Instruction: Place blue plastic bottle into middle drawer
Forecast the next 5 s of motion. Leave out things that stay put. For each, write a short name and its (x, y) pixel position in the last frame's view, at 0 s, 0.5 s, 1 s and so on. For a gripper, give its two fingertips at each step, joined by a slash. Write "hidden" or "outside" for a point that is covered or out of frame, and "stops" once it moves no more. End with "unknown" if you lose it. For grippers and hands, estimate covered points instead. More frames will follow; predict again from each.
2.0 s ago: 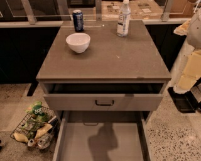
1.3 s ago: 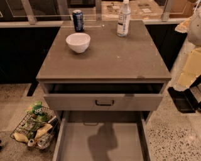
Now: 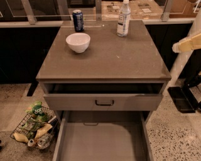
robot gripper: (173, 49)/(176, 45) (169, 35)/(172, 31) (168, 27)/(171, 23) (154, 24)/(158, 20) (137, 22)/(141, 18) (128, 20)/(132, 16) (119, 19)/(123, 14) (116, 19)/(121, 15) (116, 19)/(121, 15) (115, 19)/(120, 15) (111, 18)/(116, 14)

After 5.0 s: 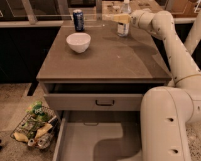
clear plastic bottle with white cap: (124, 19) (123, 19) (120, 19) (116, 19) (115, 19) (116, 18) (120, 14) (131, 7) (143, 1) (157, 5) (172, 13)
robot gripper: (111, 18)/(116, 14) (109, 17)/(114, 13) (109, 16)/(113, 12) (110, 15)/(113, 13) (109, 16)/(113, 13) (110, 14)/(113, 12) (113, 10)/(117, 8) (124, 5)/(128, 2) (136, 0)/(140, 0) (150, 2)/(154, 0) (164, 10)/(168, 5)

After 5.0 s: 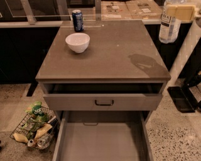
clear plastic bottle with white cap: (172, 13) (179, 24) (179, 27) (180, 34) (185, 53) (189, 73) (186, 94) (171, 108) (156, 117) (153, 116) (141, 119)
robot gripper: (164, 10)/(168, 5) (172, 22)/(176, 16) (173, 25)/(177, 19) (174, 32)/(179, 25) (181, 53)/(187, 44) (188, 73)/(195, 63) (184, 98)/(189, 86) (167, 113)/(177, 98) (151, 121)/(160, 105) (149, 121)/(156, 105) (137, 124)/(145, 108)

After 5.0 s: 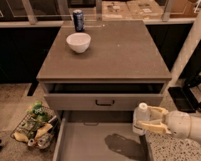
clear plastic bottle with white cap: (141, 119) (126, 129) (118, 134) (115, 136) (118, 136) stops
robot gripper: (137, 124)/(145, 108) (122, 133)/(128, 118) (114, 138)/(120, 123) (112, 139)/(117, 126) (115, 139)/(120, 126) (116, 140)/(121, 127) (116, 141)/(121, 128) (116, 141)/(120, 128) (116, 141)/(120, 128) (116, 143)/(120, 126) (116, 145)/(119, 124)

